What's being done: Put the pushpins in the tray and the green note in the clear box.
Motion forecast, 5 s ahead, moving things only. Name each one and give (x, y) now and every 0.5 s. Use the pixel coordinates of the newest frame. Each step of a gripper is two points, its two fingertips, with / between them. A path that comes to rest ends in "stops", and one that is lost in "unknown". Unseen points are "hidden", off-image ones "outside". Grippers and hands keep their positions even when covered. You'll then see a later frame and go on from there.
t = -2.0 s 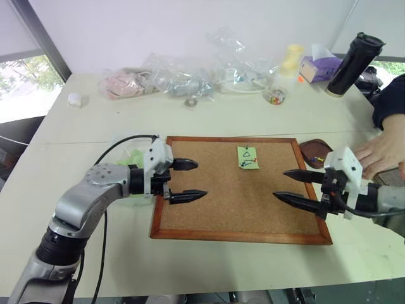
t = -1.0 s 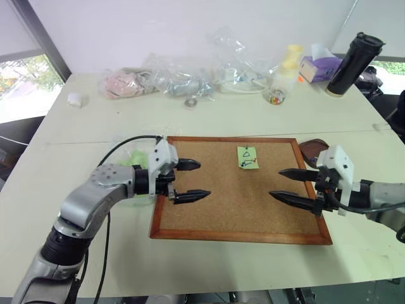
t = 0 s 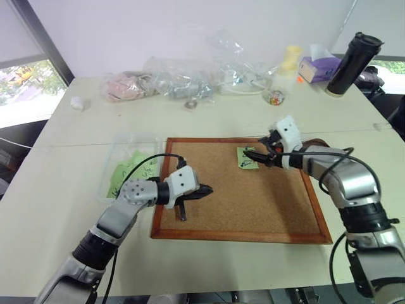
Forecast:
green paper note: (248, 158) (240, 157) (239, 158) (239, 158) (239, 158) (240, 157) stops
green pushpin: (247, 148) (238, 148) (238, 148) (238, 148) (238, 148) (238, 148) hidden hidden hidden hidden hidden
red pushpin: (254, 161) hidden hidden hidden hidden (246, 160) stops
dark blue pushpin: (242, 165) (234, 165) (234, 165) (234, 165) (234, 165) (235, 165) (235, 163) (236, 163) stops
left gripper: (213, 191)/(212, 189) (200, 194)/(198, 192) (199, 187)/(198, 184) (202, 198)/(201, 195) (202, 198)/(201, 195) (204, 198)/(202, 195) (205, 198)/(204, 196) stops
right gripper: (243, 151)/(258, 140) (239, 153)/(252, 141) (237, 153)/(251, 141) (232, 150)/(246, 139) (232, 149)/(239, 143) (235, 148)/(239, 146) (263, 128)/(265, 127) (303, 144)/(306, 142) (301, 151)/(318, 145) (286, 154)/(304, 145) (264, 159)/(278, 150)

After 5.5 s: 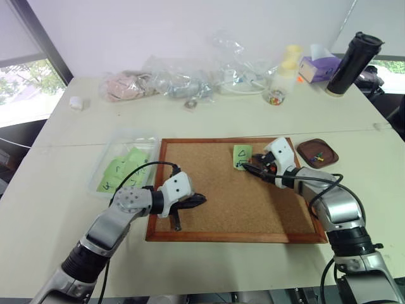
right gripper: (242, 164)/(252, 155) (246, 160)/(249, 158) (247, 160)/(258, 151) (235, 153)/(246, 144) (238, 163)/(248, 155) (242, 162)/(248, 157) (256, 149)/(259, 147) (290, 139)/(293, 138) (316, 145)/(323, 144) (308, 138)/(327, 136) (305, 133)/(331, 132)

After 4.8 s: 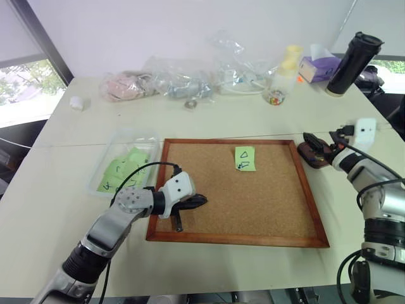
green paper note: (245, 158) (245, 158) (245, 158) (245, 158) (245, 158) (245, 158) (245, 158) (246, 155) (248, 151) (245, 161) (243, 168)
left gripper: (208, 201)/(206, 198) (208, 201)/(207, 198) (208, 201)/(206, 198) (208, 201)/(206, 198) (208, 201)/(207, 198) (208, 201)/(207, 198) (208, 201)/(207, 198) (208, 201)/(207, 198) (208, 201)/(207, 198) (218, 193)/(217, 190) (230, 182)/(229, 180)
right gripper: (303, 133)/(329, 132) (310, 142)/(334, 142) (309, 148)/(333, 148) (307, 146)/(330, 146) (258, 161)/(276, 151) (236, 167)/(247, 156) (236, 168)/(243, 161) (235, 166)/(240, 161) (234, 160)/(236, 157) (232, 171)/(234, 167) (231, 178)/(232, 175)

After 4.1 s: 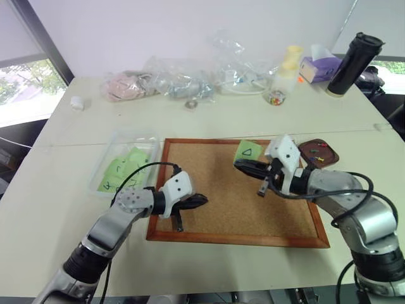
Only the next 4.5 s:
green paper note: (247, 155) (245, 162) (243, 170) (238, 177) (226, 190) (224, 197) (223, 198) (215, 183) (143, 149) (125, 164)
left gripper: (208, 201)/(207, 198) (220, 191)/(219, 188) (233, 180)/(231, 178) (239, 173)/(238, 171) (227, 185)/(226, 184) (226, 192)/(225, 191) (225, 194)/(224, 192) (217, 178)/(215, 177) (144, 144)/(142, 142) (132, 159)/(115, 146)
right gripper: (234, 165)/(235, 161) (232, 172)/(234, 169) (230, 180)/(232, 176) (229, 184)/(231, 181) (292, 146)/(295, 143) (317, 149)/(319, 147) (313, 148)/(332, 144) (266, 163)/(282, 146) (236, 180)/(246, 155) (231, 183)/(239, 156)

